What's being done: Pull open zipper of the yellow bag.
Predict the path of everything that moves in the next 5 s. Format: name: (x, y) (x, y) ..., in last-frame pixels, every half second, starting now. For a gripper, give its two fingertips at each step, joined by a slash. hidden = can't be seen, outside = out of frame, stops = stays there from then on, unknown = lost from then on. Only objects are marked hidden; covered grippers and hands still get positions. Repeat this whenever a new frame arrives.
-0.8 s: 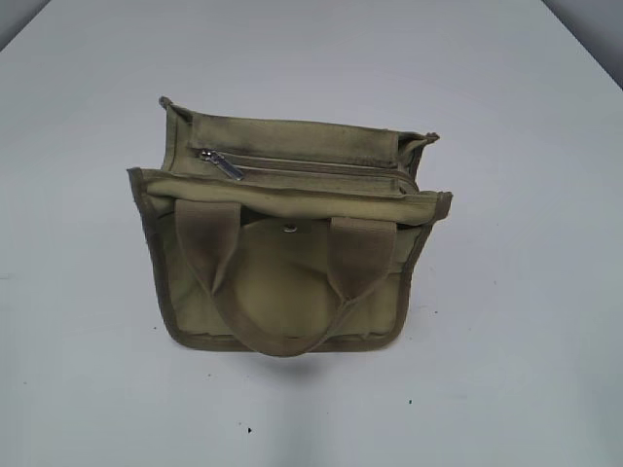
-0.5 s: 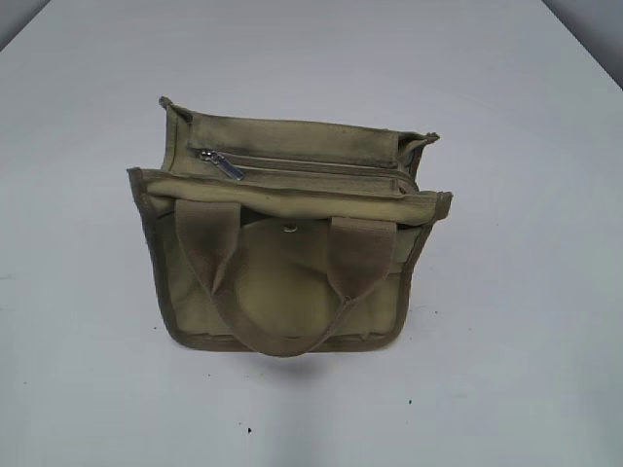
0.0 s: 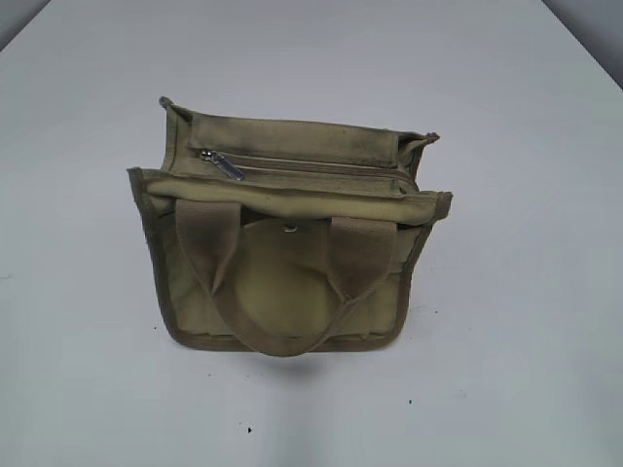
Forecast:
robot's left gripper: outside outside outside (33, 131)/(48, 97) (195, 141)/(214, 113) (194, 149)/(219, 130) (213, 151)/(237, 129) (235, 120)/(237, 118) (236, 121)/(238, 119) (238, 123)/(239, 121) (243, 122)/(244, 120)
robot's right gripper: outside outside outside outside (434, 158)/(473, 119) (278, 138)/(309, 99) (268, 135)/(298, 95) (255, 138)/(276, 103) (224, 167)/(243, 132) (236, 179)/(239, 172) (282, 178)/(282, 178)

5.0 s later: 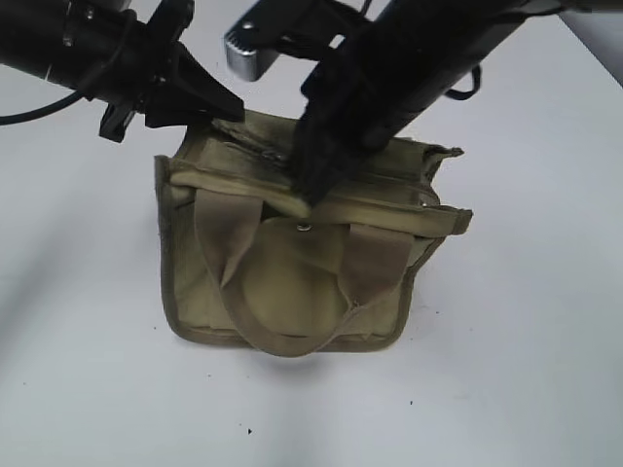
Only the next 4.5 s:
robot's left gripper: (243, 121)/(245, 119) (244, 118)/(245, 116) (164, 96)/(193, 82) outside outside stops
robot's right gripper: (295, 176)/(295, 176) (484, 196)/(484, 196) (463, 189)/(510, 170) (604, 251)/outside outside stops

